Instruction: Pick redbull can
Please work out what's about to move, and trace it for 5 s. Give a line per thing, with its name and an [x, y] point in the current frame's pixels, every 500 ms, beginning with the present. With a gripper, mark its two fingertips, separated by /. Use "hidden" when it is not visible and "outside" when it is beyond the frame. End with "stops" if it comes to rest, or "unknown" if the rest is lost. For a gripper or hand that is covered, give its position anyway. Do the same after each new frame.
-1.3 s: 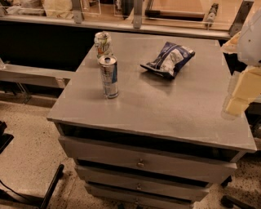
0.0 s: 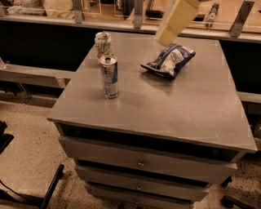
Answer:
robot gripper: [161, 43]/[173, 0] [132, 35]/[149, 0] [120, 38]/[138, 0] [115, 47]/[133, 4] [106, 59]/[124, 17] [106, 63]/[126, 24] [105, 65]/[124, 26] [101, 72]/[116, 30] [100, 76]/[112, 33] [103, 81]/[117, 40] [105, 85]/[119, 46]

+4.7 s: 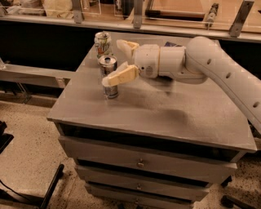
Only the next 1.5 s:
robot gripper: [104, 82]/[119, 43] [106, 86]/[120, 47] [105, 81]/[116, 51] [102, 73]/[109, 55]

